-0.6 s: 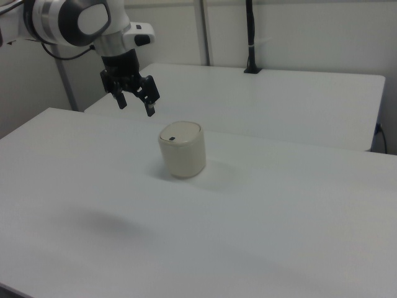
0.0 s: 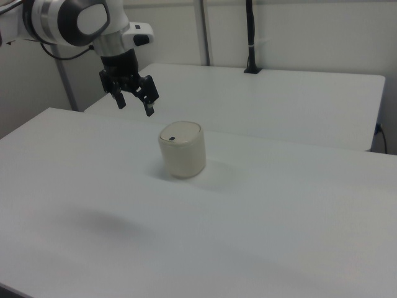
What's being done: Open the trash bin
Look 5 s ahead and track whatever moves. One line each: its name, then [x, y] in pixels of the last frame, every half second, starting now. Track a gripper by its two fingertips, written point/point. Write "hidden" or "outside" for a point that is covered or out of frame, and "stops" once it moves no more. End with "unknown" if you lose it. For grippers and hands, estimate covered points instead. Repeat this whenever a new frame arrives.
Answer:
cream trash bin lid: [181, 132] [181, 132] [181, 132] [181, 132] [181, 132] [181, 132] [181, 132] [181, 132] [181, 132] [183, 122] [185, 112]
gripper: [150, 114]/[124, 108] [150, 115]/[124, 108] [157, 116]/[133, 110] [160, 111]/[151, 104] [163, 106]/[163, 106] [169, 118]/[169, 118] [174, 131]/[174, 131] [175, 138]/[175, 138] [174, 138]/[174, 138] [175, 125]/[175, 124] [166, 106]/[166, 105]

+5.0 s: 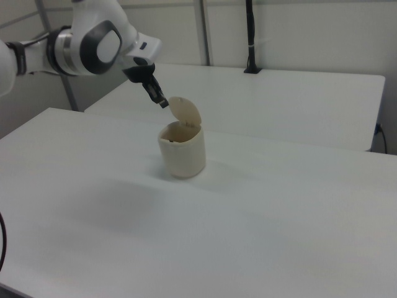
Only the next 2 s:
gripper: [165, 106]/[164, 105] [148, 109]/[143, 101] [133, 118]/[119, 105] [141, 118]/[116, 112] [142, 119]/[115, 114]

